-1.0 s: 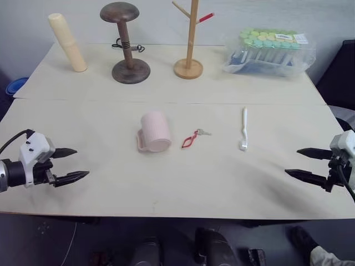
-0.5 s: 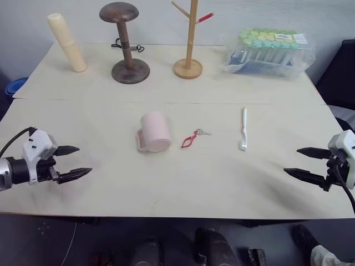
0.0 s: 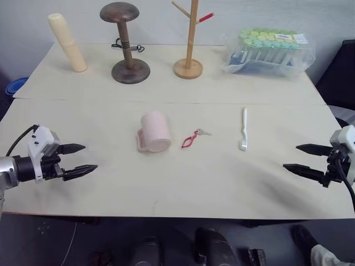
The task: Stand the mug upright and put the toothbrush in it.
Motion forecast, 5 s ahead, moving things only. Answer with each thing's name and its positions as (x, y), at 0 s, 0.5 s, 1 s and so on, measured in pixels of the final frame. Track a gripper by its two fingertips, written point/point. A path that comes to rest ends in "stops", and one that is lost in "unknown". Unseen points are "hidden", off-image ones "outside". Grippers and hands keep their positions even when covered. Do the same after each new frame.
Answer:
pink ribbed mug: (155, 132) (152, 133) (146, 134) (143, 135) (148, 133) (154, 132) (151, 132) (153, 132) (158, 131) (166, 128) (177, 124)
key with red loop: (195, 137) (192, 138) (185, 137) (183, 136) (191, 133) (264, 111) (295, 155) (294, 156) (298, 159) stops
white toothbrush: (245, 130) (242, 130) (235, 127) (232, 126) (238, 127) (244, 129) (241, 129) (242, 129) (246, 130) stops
left gripper: (85, 147)/(98, 166) (120, 127)/(123, 156) (131, 124)/(130, 153) (132, 119)/(133, 148) (143, 115)/(143, 144) (182, 115)/(180, 145) (184, 112)/(186, 139) (145, 99)/(159, 110) (146, 119)/(152, 123) (152, 125)/(154, 129) (162, 119)/(162, 129)
right gripper: (296, 147)/(282, 165) (241, 117)/(234, 144) (189, 123)/(185, 144) (183, 127)/(182, 142) (195, 131)/(194, 135) (270, 113)/(270, 116) (289, 144)/(285, 150) (274, 111)/(255, 132) (244, 118)/(232, 146) (237, 122)/(226, 151) (247, 123)/(233, 149)

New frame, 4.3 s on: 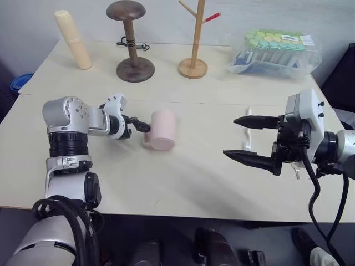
pink ribbed mug: (162, 130) (173, 126) (183, 122) (190, 123) (189, 126) (187, 129) (178, 130) (174, 130) (173, 130) (171, 130) (175, 129)
key with red loop: (300, 160) (300, 160) (300, 160) (300, 160) (300, 160) (300, 160) (291, 155) (286, 152) (285, 151) (283, 150) (289, 153)
white toothbrush: (248, 130) (248, 130) (248, 130) (248, 130) (248, 130) (248, 130) (240, 128) (235, 126) (234, 126) (225, 133) (203, 111)
left gripper: (148, 127)/(150, 130) (158, 121)/(159, 129) (168, 116)/(167, 128) (174, 116)/(172, 134) (158, 116)/(159, 138) (143, 117)/(146, 142) (152, 100)/(157, 122) (157, 99)/(164, 120) (158, 98)/(166, 119) (158, 96)/(166, 117) (147, 93)/(155, 112)
right gripper: (233, 121)/(223, 152) (243, 123)/(230, 150) (253, 124)/(237, 148) (264, 122)/(246, 145) (260, 117)/(240, 133) (256, 112)/(235, 121) (249, 101)/(242, 113) (238, 103)/(247, 114) (228, 121)/(239, 124) (223, 132)/(227, 134) (202, 113)/(202, 117)

